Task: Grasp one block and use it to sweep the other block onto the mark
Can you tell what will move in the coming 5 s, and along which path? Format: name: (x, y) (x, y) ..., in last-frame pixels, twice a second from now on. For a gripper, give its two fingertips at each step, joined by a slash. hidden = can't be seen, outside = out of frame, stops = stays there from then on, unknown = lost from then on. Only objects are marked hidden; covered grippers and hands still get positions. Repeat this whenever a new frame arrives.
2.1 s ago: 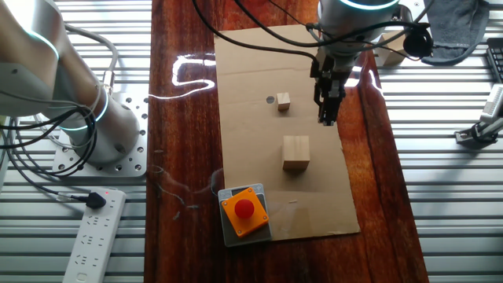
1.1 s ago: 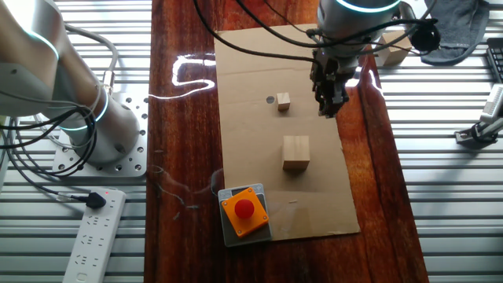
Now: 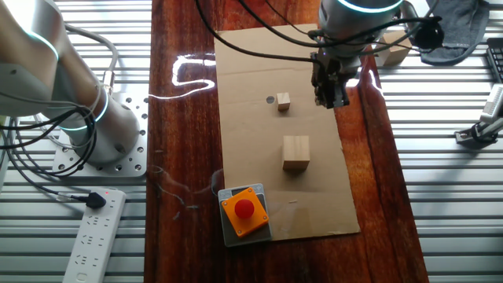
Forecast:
gripper: (320, 102)/(320, 102) (315, 114)/(315, 114) (307, 134)/(307, 134) (314, 155)/(314, 155) (312, 162)/(312, 162) stops

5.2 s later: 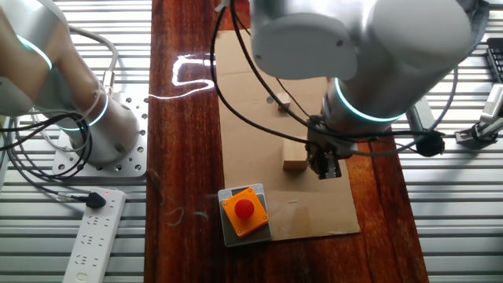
gripper: (311, 164)/(311, 164) (307, 176)/(307, 176) (304, 179)/(304, 179) stops

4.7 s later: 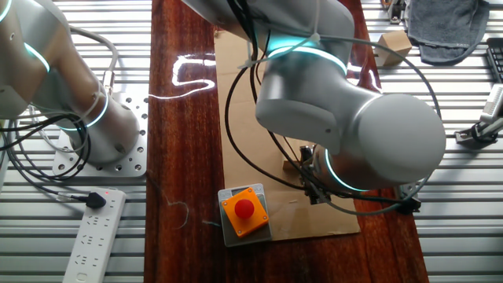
large wooden block: (296, 153) (296, 153) (293, 150) (290, 142) (286, 132) (284, 127) stops
gripper: (304, 179)/(304, 179) (303, 177)/(303, 177) (304, 165)/(304, 165) (302, 156)/(302, 156) (298, 142)/(298, 142) stops

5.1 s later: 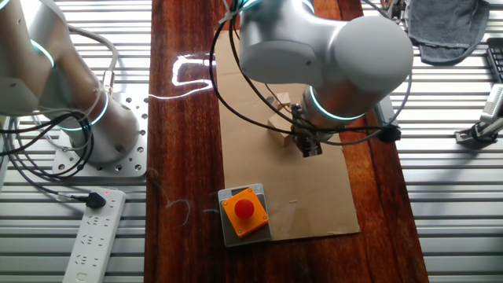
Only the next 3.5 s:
large wooden block: (284, 127) (282, 123) (280, 118) (278, 113) (276, 110) stops
small wooden block: (283, 101) (283, 99) (282, 97) (282, 94) stops
gripper: (297, 140)/(297, 140) (291, 138)/(291, 138) (287, 135)/(287, 135) (282, 131)/(282, 131) (282, 128)/(282, 128) (293, 117)/(293, 117) (300, 110)/(300, 110) (304, 104)/(304, 104)

